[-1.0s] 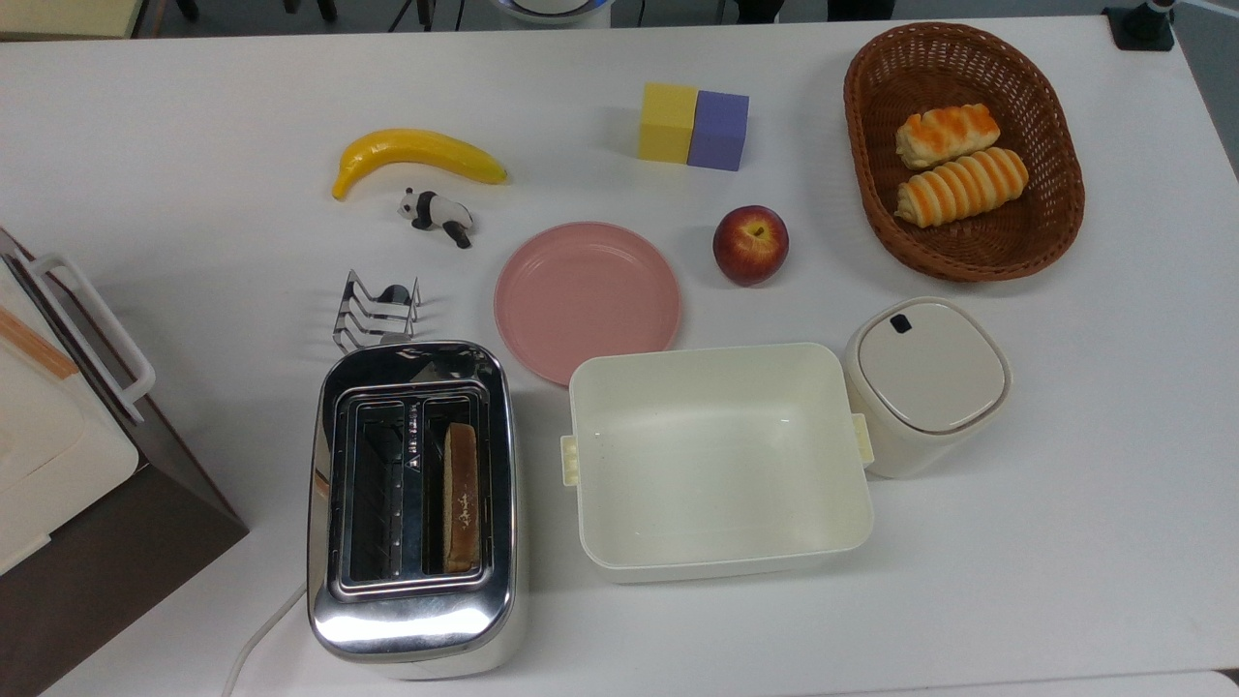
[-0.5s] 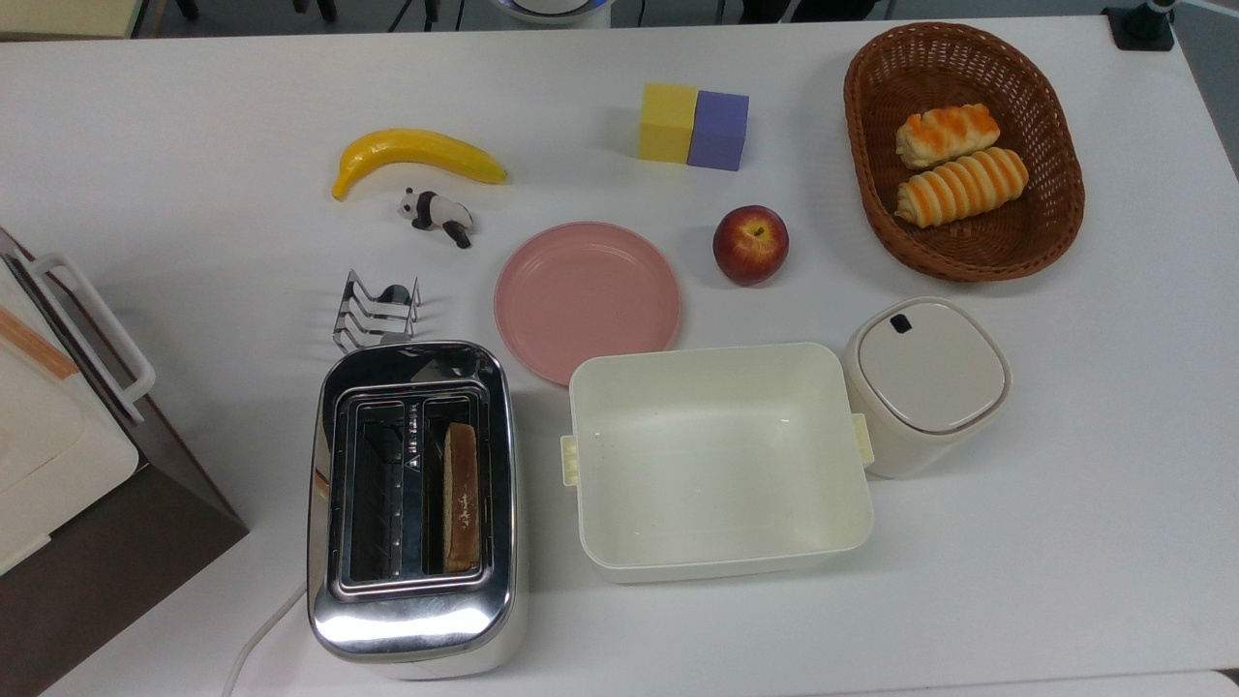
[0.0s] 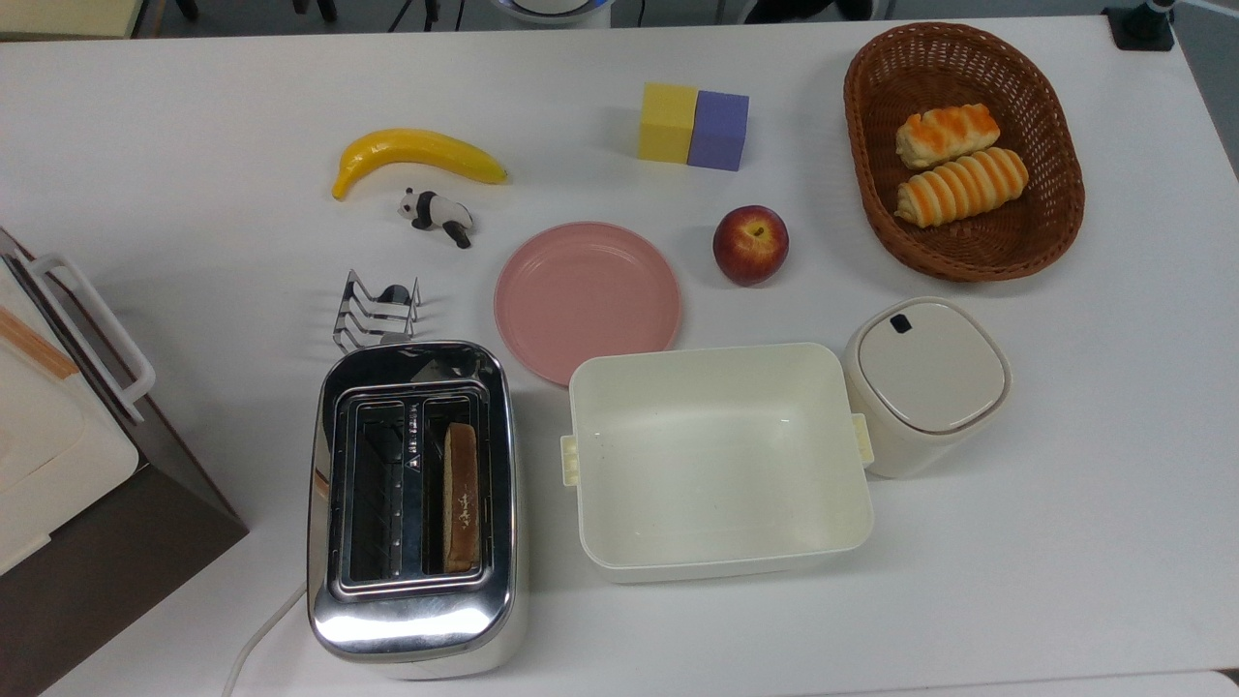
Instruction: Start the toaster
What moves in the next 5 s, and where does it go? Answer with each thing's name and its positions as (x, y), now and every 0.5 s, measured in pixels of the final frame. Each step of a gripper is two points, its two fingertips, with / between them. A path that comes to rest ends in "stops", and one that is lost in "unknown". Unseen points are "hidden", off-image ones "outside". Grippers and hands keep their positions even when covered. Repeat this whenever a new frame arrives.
gripper: (310, 11)/(428, 18) (313, 13)/(426, 19) (362, 34)/(387, 34) (384, 73)/(385, 73) (433, 238)/(434, 238) (405, 284)/(406, 284) (381, 320)/(382, 320) (378, 324)/(379, 324) (382, 335)/(383, 335) (389, 338)/(390, 338) (387, 353)/(388, 353)

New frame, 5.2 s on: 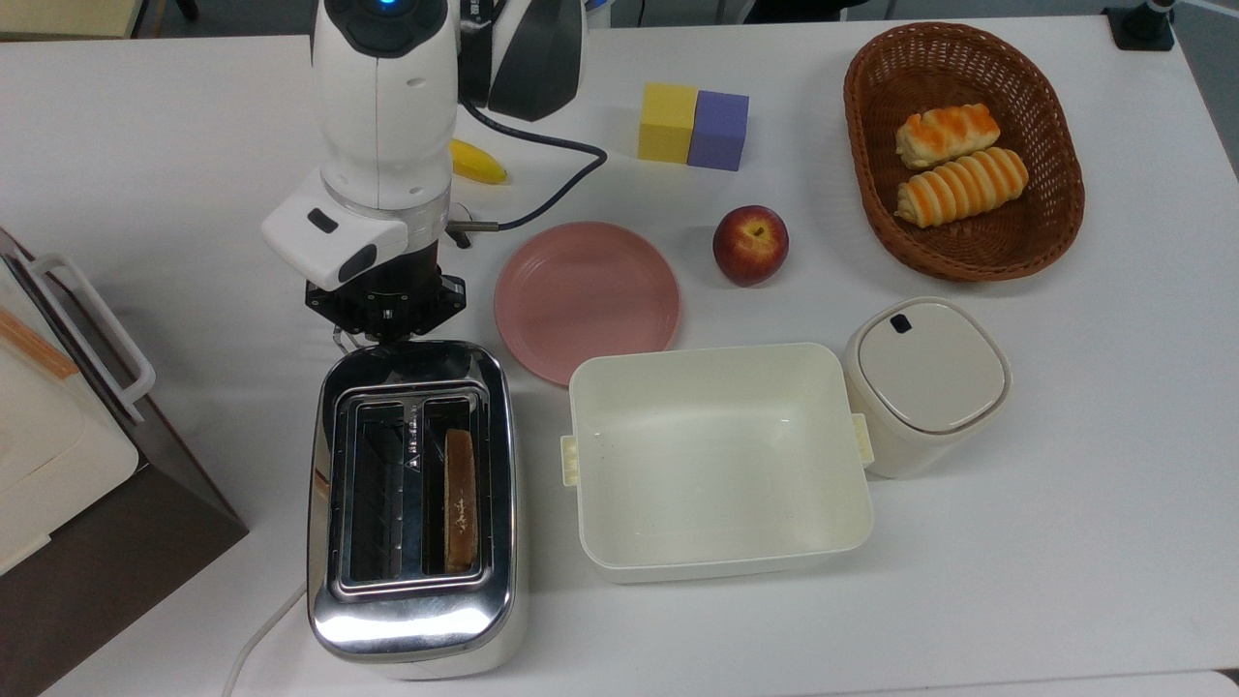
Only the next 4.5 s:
gripper: (388, 356)/(389, 356) (389, 359)/(390, 359) (395, 369)/(396, 369) (398, 375)/(399, 375) (398, 375)/(398, 375) (379, 362)/(380, 362) (380, 267)/(381, 267) (407, 132)/(408, 132) (401, 46)/(415, 47) outside

